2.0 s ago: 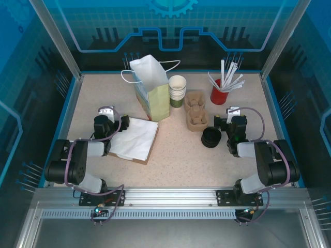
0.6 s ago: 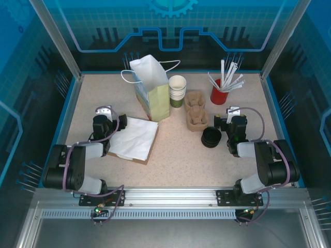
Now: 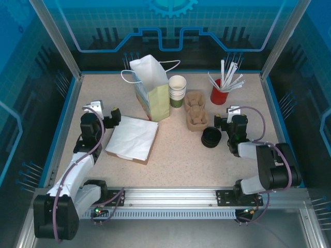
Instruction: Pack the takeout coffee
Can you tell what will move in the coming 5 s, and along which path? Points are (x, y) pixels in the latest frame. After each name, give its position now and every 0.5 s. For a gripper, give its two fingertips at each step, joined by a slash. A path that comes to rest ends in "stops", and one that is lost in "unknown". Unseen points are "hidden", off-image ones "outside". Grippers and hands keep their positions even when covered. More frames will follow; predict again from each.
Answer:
stack of white and brown napkins: (132, 139) (132, 139) (132, 139) (132, 139) (132, 139) (117, 132) (107, 128) stops
robot's left gripper: (96, 111)/(115, 109) (97, 115)/(116, 113) (116, 123)/(132, 121) (153, 143)/(169, 145) (156, 146)/(173, 147) (139, 139)/(156, 138) (122, 135)/(139, 132) (124, 132)/(139, 128) (122, 133)/(137, 128) stops
robot's right gripper: (219, 115)/(237, 115) (226, 109)/(245, 110) (225, 114)/(243, 117) (224, 115)/(242, 121) (224, 116)/(243, 122) (222, 114)/(240, 120) (208, 105)/(221, 111) (189, 80)/(196, 85) (184, 81)/(188, 83) (184, 83)/(185, 84) (185, 82)/(185, 83)

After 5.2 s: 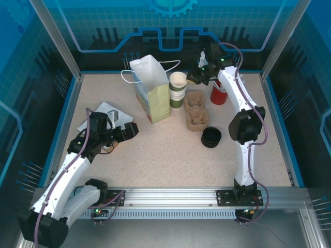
green paper cup: (178, 83) (188, 73) (192, 85) (185, 117) (178, 132) stops
robot's left gripper: (121, 133)/(136, 128) (121, 131)/(136, 126) (122, 128)/(136, 123) (126, 129)/(139, 122) (127, 130)/(139, 123) (127, 130)/(139, 123) (133, 128)/(146, 122) (142, 127)/(154, 122) stops
robot's right gripper: (187, 80)/(187, 80) (199, 68)/(199, 68) (205, 74)/(205, 75) (193, 120)/(194, 121) (186, 127)/(187, 128) (184, 129)/(189, 130) (207, 122)/(217, 125) (216, 135)/(225, 136) (217, 137)/(223, 137) (217, 135)/(221, 135) (219, 135)/(221, 135)

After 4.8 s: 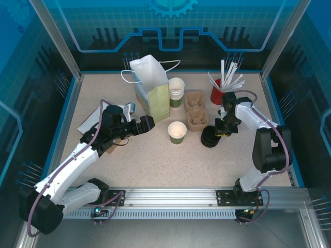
black plastic cup lid: (212, 134) (214, 132) (212, 120) (207, 110) (203, 110) (199, 110) (199, 111) (199, 111) (199, 112) (197, 114) (187, 121)
robot's left gripper: (141, 126)/(154, 122) (140, 125)/(154, 121) (145, 114)/(157, 117) (169, 98)/(178, 114) (191, 95)/(194, 114) (196, 100)/(196, 118) (197, 103)/(198, 118) (198, 104)/(198, 120) (199, 105)/(199, 121) (197, 108)/(198, 122) (185, 115)/(187, 130)
robot's right gripper: (218, 135)/(220, 135) (221, 134)/(223, 134) (217, 124)/(218, 125) (210, 114)/(211, 115) (204, 114)/(205, 116) (201, 115)/(201, 117) (199, 116)/(200, 117) (197, 117)/(197, 118) (196, 117)/(197, 119) (196, 117)/(198, 122) (209, 123)/(216, 128)

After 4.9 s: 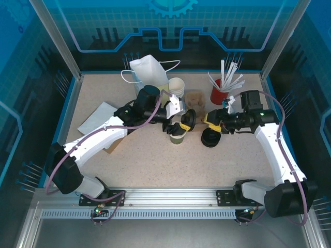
black plastic cup lid: (189, 120) (180, 127) (179, 129) stops
robot's left gripper: (187, 113)/(189, 128) (178, 119)/(180, 134) (178, 122)/(177, 136) (176, 123)/(176, 137) (177, 123)/(177, 137) (178, 123)/(177, 137) (178, 121)/(178, 137) (176, 112)/(180, 131) (152, 124)/(167, 128) (159, 132)/(172, 127) (162, 135)/(174, 130)
robot's right gripper: (205, 120)/(210, 126) (221, 130)/(237, 136) (223, 135)/(241, 141) (223, 137)/(241, 143) (224, 137)/(242, 143) (223, 137)/(241, 143) (223, 137)/(240, 143) (219, 137)/(234, 142) (202, 134)/(214, 137) (187, 127)/(195, 128) (183, 125)/(190, 126)

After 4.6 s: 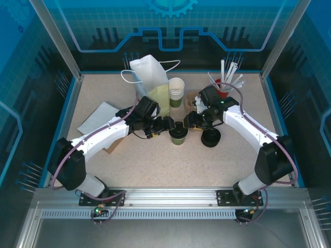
robot's right gripper: (185, 126)/(193, 127) (183, 126)/(189, 126) (183, 127)/(188, 128) (184, 128)/(188, 128) (183, 128)/(187, 129) (184, 129)/(188, 129) (183, 128)/(188, 128) (181, 125)/(189, 126) (178, 125)/(185, 125) (179, 126)/(185, 126) (180, 127)/(186, 127)

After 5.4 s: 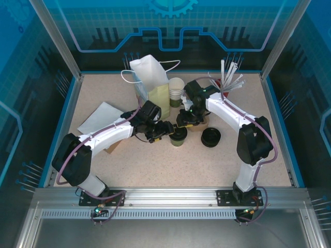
robot's left gripper: (161, 138)/(172, 133) (159, 139)/(172, 133) (161, 140)/(173, 134) (161, 140)/(173, 135) (162, 140)/(173, 135) (162, 140)/(173, 134) (161, 140)/(174, 133) (155, 131)/(170, 124) (140, 131)/(155, 123) (138, 134)/(153, 125) (137, 134)/(153, 125)
robot's right gripper: (180, 127)/(186, 126) (181, 127)/(188, 127) (184, 133)/(191, 133) (184, 134)/(190, 134) (184, 136)/(190, 136) (184, 135)/(190, 135) (183, 133)/(194, 132) (182, 130)/(200, 127) (173, 135)/(191, 128) (172, 137)/(189, 129) (172, 139)/(188, 131)

